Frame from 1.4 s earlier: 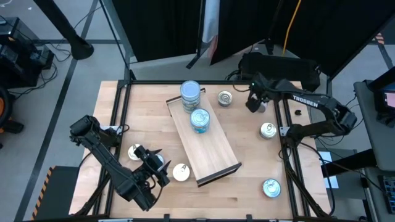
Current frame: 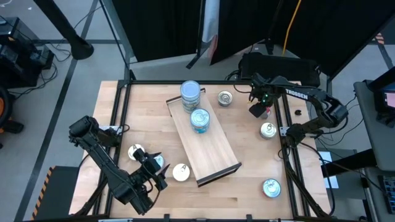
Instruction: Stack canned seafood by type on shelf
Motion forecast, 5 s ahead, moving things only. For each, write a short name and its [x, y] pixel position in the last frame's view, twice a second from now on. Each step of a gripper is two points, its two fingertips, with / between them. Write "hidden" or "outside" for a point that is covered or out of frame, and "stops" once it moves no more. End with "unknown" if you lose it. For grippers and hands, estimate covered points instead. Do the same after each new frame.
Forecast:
red-labelled seafood can: [264, 112] [252, 119] [241, 127] [223, 138] [211, 143] [209, 142] [209, 141] stops
robot's right gripper: [261, 110]/[264, 107] [254, 118]/[256, 115] [246, 121]/[246, 118] [225, 138]/[223, 135] [210, 142]/[210, 139] [208, 139]/[209, 130] [219, 139]/[219, 128] [219, 141]/[219, 140] [216, 139]/[216, 139] [212, 128]/[212, 128] [207, 127]/[207, 127]

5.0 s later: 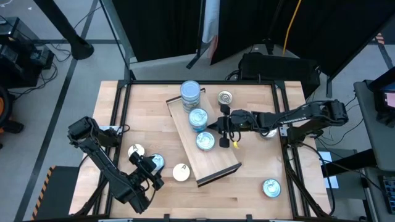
red-labelled seafood can: [156, 162] [156, 162] [156, 162] [156, 162] [156, 162] [156, 168] [156, 169] [156, 170] [157, 170] [151, 175] [149, 177]
robot's left gripper: [155, 156]/[164, 166] [153, 161]/[161, 170] [149, 168]/[150, 168] [153, 170]/[153, 170] [153, 172]/[153, 172] [153, 173]/[153, 173] [153, 175]/[153, 175] [149, 177]/[149, 177] [149, 176]/[149, 176] [146, 178]/[146, 178] [146, 187]/[146, 187]
robot's right gripper: [207, 127]/[207, 127] [216, 123]/[216, 123] [235, 129]/[235, 129] [237, 131]/[237, 131] stops

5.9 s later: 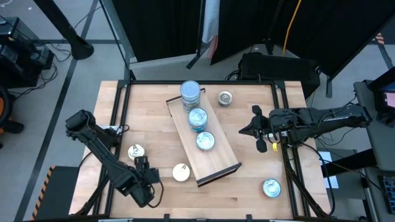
red-labelled seafood can: hidden hidden hidden hidden [190, 159] [212, 144] [217, 142] [217, 141] [216, 140] [215, 142] [209, 141]
robot's left gripper: [149, 171]/[150, 186] [148, 167]/[145, 179] [146, 170]/[145, 177] [161, 171]/[161, 178] [192, 148]/[195, 154] [209, 137]/[212, 141] [216, 136]/[218, 140] [215, 136]/[218, 140] [212, 127]/[219, 135] [188, 114]/[197, 126] [177, 124]/[186, 137]
robot's right gripper: [239, 133]/[239, 133] [239, 133]/[239, 133] [239, 134]/[239, 134] [238, 138]/[238, 138] [226, 154]/[226, 153] [226, 151]/[226, 148] [220, 148]/[221, 151] [219, 146]/[219, 148] [219, 145]/[220, 147] [217, 150]/[218, 149] [212, 149]/[211, 146]

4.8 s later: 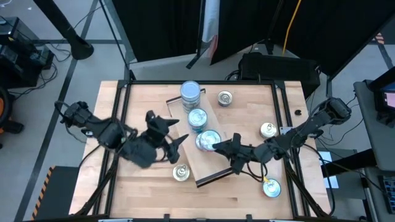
robot's left gripper: [180, 120]/[189, 133] [176, 130]/[186, 143] [176, 132]/[186, 144] [176, 133]/[185, 145] [176, 133]/[185, 145] [176, 133]/[185, 145] [173, 135]/[182, 148] [173, 151]/[180, 164] [173, 157]/[179, 171] stops
robot's right gripper: [213, 150]/[213, 147] [211, 149]/[210, 146] [210, 147]/[209, 144] [211, 148]/[208, 142] [210, 151]/[207, 144] [210, 153]/[208, 145] [225, 145]/[225, 135] [259, 173]/[257, 164] [270, 184]/[270, 182] [267, 181]/[267, 181] [265, 179]/[265, 179]

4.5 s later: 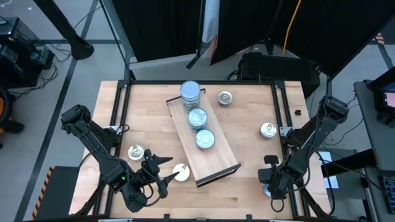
red-labelled seafood can: [271, 188] hidden hidden [266, 179] [263, 171] [262, 170] [263, 170] [265, 170] hidden [255, 179] [231, 157]
robot's left gripper: [174, 158]/[180, 172] [174, 158]/[180, 172] [174, 158]/[180, 172] [174, 159]/[180, 173] [173, 162]/[178, 177] stops
robot's right gripper: [267, 181]/[267, 181] [264, 179]/[264, 179] [261, 173]/[261, 173] [258, 169]/[258, 169] [254, 159]/[254, 159] [264, 167]/[263, 161] [267, 177]/[267, 160] [268, 177]/[267, 162] [267, 173]/[267, 168] [265, 193]/[263, 186] [238, 160]/[239, 154]

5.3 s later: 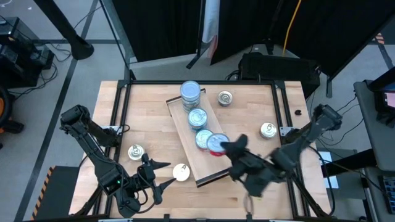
red-labelled seafood can: [218, 145] [207, 138] stops
robot's left gripper: [171, 164]/[177, 179] [171, 164]/[176, 178] [171, 165]/[176, 179] [170, 167]/[175, 182] [170, 167]/[175, 182] [170, 167]/[175, 182] [170, 166]/[175, 181] [168, 164]/[174, 179] [171, 169]/[176, 183] [176, 182]/[181, 196] [177, 178]/[183, 191]
robot's right gripper: [222, 147]/[222, 143] [211, 139]/[210, 135] [208, 143]/[205, 136] [209, 148]/[206, 137] [209, 148]/[206, 137] [218, 151]/[215, 139] [243, 139]/[244, 127] [238, 118]/[240, 114] [235, 106]/[235, 106] [233, 100]/[233, 100] [231, 101]/[231, 101]

